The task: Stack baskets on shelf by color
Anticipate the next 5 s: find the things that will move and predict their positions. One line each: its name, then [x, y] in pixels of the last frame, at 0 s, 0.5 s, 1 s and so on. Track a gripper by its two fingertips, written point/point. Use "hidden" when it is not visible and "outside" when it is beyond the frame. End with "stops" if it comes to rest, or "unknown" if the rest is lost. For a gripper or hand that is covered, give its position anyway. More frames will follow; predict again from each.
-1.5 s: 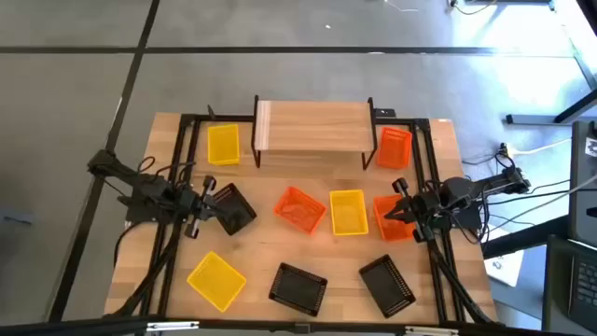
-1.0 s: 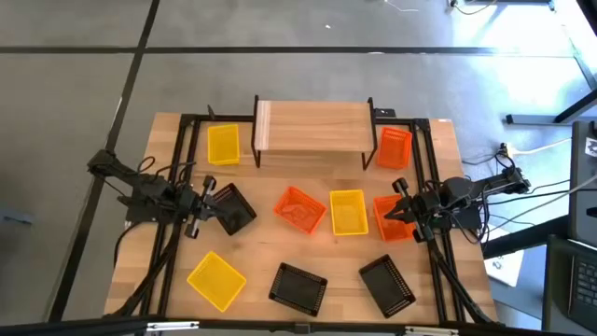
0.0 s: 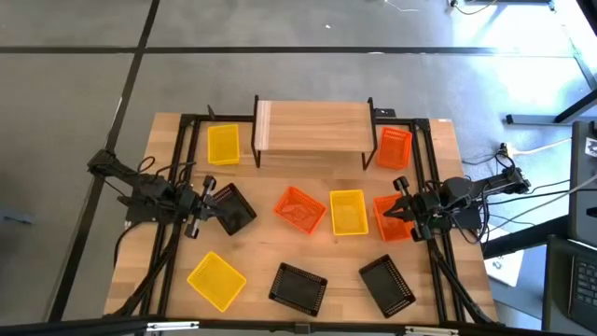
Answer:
robot's left gripper: [228, 214]/[228, 214] [228, 214]/[228, 214] [228, 214]/[228, 214] [228, 214]/[228, 214] [228, 213]/[228, 213] [226, 198]/[226, 198] [220, 191]/[220, 191] [221, 191]/[221, 191] [222, 187]/[222, 187] [226, 183]/[226, 183] [237, 187]/[237, 187]
robot's right gripper: [383, 215]/[383, 215] [386, 208]/[386, 208] [385, 171]/[385, 171] [397, 162]/[397, 162] [404, 167]/[406, 166] [392, 168]/[397, 163] [394, 174]/[396, 168] [393, 195]/[392, 189] [391, 199]/[390, 192] [387, 199]/[386, 192] [383, 201]/[382, 195]

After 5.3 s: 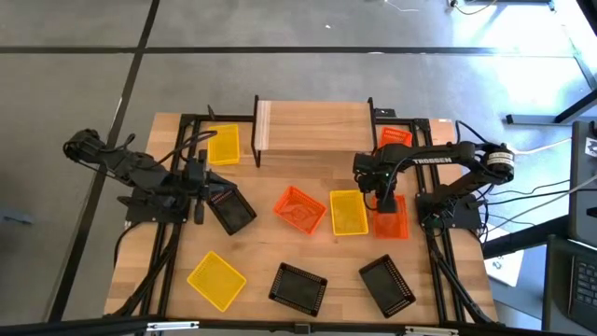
orange plastic basket: [390, 217] [376, 192] [361, 168] [353, 142] [354, 121] stops
robot's left gripper: [237, 187]/[237, 187] [237, 187]/[237, 187] [239, 181]/[239, 181] [242, 165]/[242, 165] [242, 166]/[242, 166] [242, 166]/[242, 166] [242, 166]/[242, 166] [238, 147]/[238, 147] [233, 153]/[233, 153] [234, 161]/[234, 161] [234, 161]/[234, 161]
robot's right gripper: [381, 199]/[381, 198] [382, 196]/[382, 195] [363, 160]/[363, 160] [348, 108]/[348, 108] [352, 99]/[352, 99] [351, 99]/[351, 96] [347, 92]/[347, 89] [356, 116]/[354, 111] [368, 160]/[367, 156] [377, 208]/[376, 204] [364, 227]/[362, 224]

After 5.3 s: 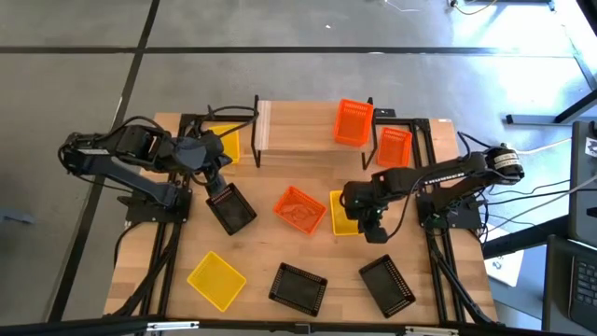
yellow plastic basket: [349, 212] [349, 212] [346, 212] [338, 208] [318, 181] [306, 135] [312, 114] [316, 120] stops
orange plastic basket: [300, 209] [300, 209] [300, 209] [295, 209] [286, 211] stops
robot's left gripper: [234, 161]/[234, 161] [234, 161]/[234, 161] [234, 161]/[234, 161] [234, 161]/[234, 161] [234, 161]/[234, 161] [234, 160]/[234, 160] [235, 154]/[235, 154] [236, 153]/[236, 153] [236, 153]/[236, 153] [230, 163]/[230, 163] [230, 189]/[235, 191]
robot's right gripper: [360, 233]/[359, 230] [359, 235]/[358, 231] [356, 236]/[356, 233] [349, 228]/[349, 228] [332, 211]/[332, 211] [322, 137]/[322, 137] [320, 130]/[320, 130] [324, 136]/[324, 136] [318, 139]/[320, 135] [315, 128]/[316, 123] [316, 116]/[317, 111]

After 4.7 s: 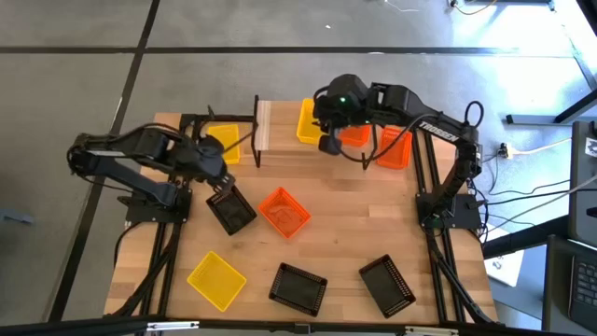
black plastic basket: [231, 208] [231, 208] [231, 208] [231, 208] [231, 208] [231, 208] [231, 207] [230, 201] [239, 173] [256, 137] [272, 119]
robot's left gripper: [225, 174]/[228, 176] [234, 198]/[239, 201] [240, 212]/[244, 216] [243, 221]/[247, 226] [244, 230]/[247, 234] [238, 229]/[242, 234] [243, 226]/[244, 229] [239, 225]/[239, 225] [238, 200]/[238, 200] [258, 156]/[258, 156] [270, 139]/[270, 139]
robot's right gripper: [313, 123]/[314, 118] [318, 123]/[318, 117] [336, 162]/[333, 157] [346, 168]/[342, 164] [355, 166]/[351, 161] [355, 165]/[351, 160] [354, 161]/[350, 156] [353, 158]/[350, 153] [354, 162]/[350, 157] [345, 133]/[345, 127] [346, 128]/[345, 122]

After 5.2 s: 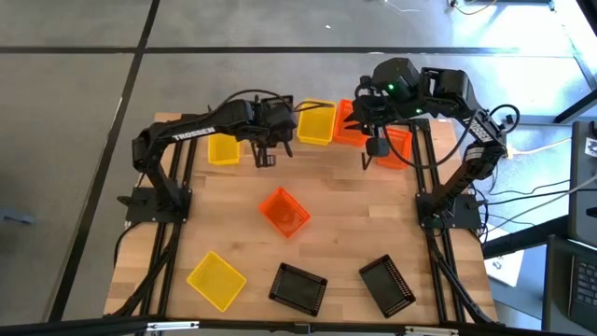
robot's right gripper: [346, 128]/[345, 122] [346, 128]/[345, 122] [347, 128]/[346, 122] [368, 130]/[368, 124] [394, 156]/[396, 152] [395, 186]/[397, 182] [399, 212]/[397, 208] [380, 205]/[380, 200] [392, 181]/[394, 177] [397, 174]/[399, 171] [393, 169]/[395, 165]

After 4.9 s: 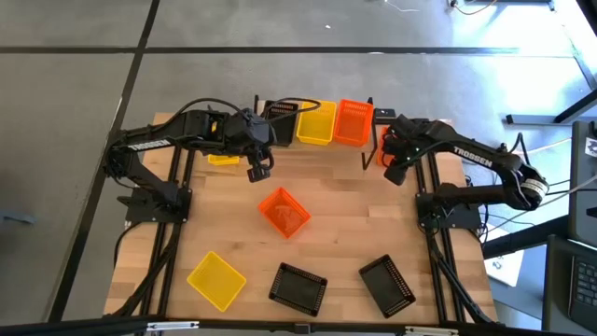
orange plastic basket: [394, 147] [394, 147] [393, 147] [392, 144] [391, 140] stops
robot's right gripper: [392, 169]/[394, 166] [394, 166]/[396, 163] [391, 168]/[393, 165] [393, 165]/[395, 161] [390, 162]/[391, 158] [389, 157]/[390, 154] [391, 155]/[393, 152] [394, 161]/[394, 161] [390, 164]/[390, 164] [387, 158]/[388, 153] [389, 154]/[389, 149]

